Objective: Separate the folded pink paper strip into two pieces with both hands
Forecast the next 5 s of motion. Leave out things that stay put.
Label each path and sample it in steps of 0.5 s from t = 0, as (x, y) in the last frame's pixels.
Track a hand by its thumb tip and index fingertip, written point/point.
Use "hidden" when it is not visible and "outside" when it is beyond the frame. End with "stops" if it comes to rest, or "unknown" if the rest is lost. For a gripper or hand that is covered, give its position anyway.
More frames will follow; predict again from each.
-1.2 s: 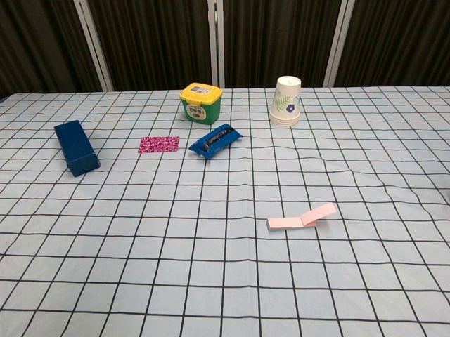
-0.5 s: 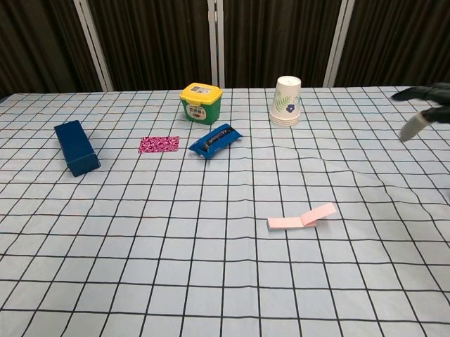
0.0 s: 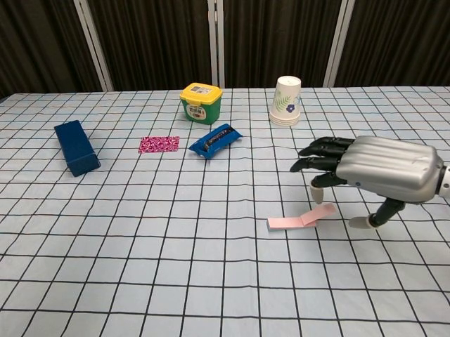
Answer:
pink and blue sticky note pad: (291, 224) (291, 224) (291, 224) (294, 224) (285, 212) (256, 176) (228, 148) (215, 145) (207, 144) stops
pink paper strip: (319, 213) (318, 213) (316, 211) (313, 209) (295, 187) (262, 144) (236, 114) (226, 111) (218, 111) stops
left robot hand: outside outside outside outside outside outside (125, 169)/(136, 134) (189, 166)/(191, 138) (204, 166)/(204, 138) (208, 163)/(205, 137) (207, 158)/(205, 138)
right robot hand: (351, 223)/(319, 202) (335, 218)/(309, 204) (326, 211)/(310, 205) (318, 205)/(312, 206) (296, 180)/(293, 181) (263, 136)/(259, 136) (238, 106)/(234, 106) (227, 105)/(224, 104) (219, 106)/(216, 104) (217, 105)/(214, 103) (221, 103)/(217, 101)

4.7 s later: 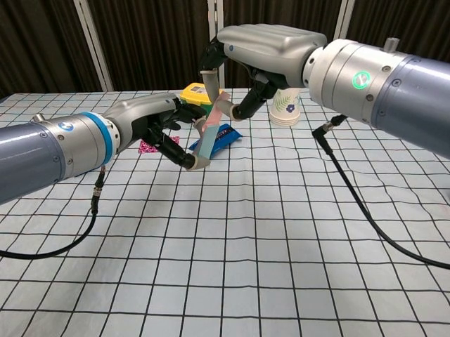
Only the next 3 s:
pink and blue sticky note pad: (206, 143) (207, 141) (204, 141) (184, 146) (164, 168) (171, 193) (169, 196)
pink paper strip: (217, 110) (221, 109) (223, 107) (243, 97) (281, 98) (289, 146) (283, 188)
left robot hand: (208, 161)/(205, 138) (206, 156)/(205, 138) (202, 155)/(200, 140) (183, 156)/(181, 144) (150, 167)/(151, 137) (114, 161)/(116, 95) (74, 136)/(75, 62)
right robot hand: (218, 103)/(214, 102) (223, 103)/(219, 100) (228, 99)/(223, 96) (248, 88)/(243, 86) (290, 95)/(274, 75) (344, 120)/(307, 55) (387, 114)/(346, 25)

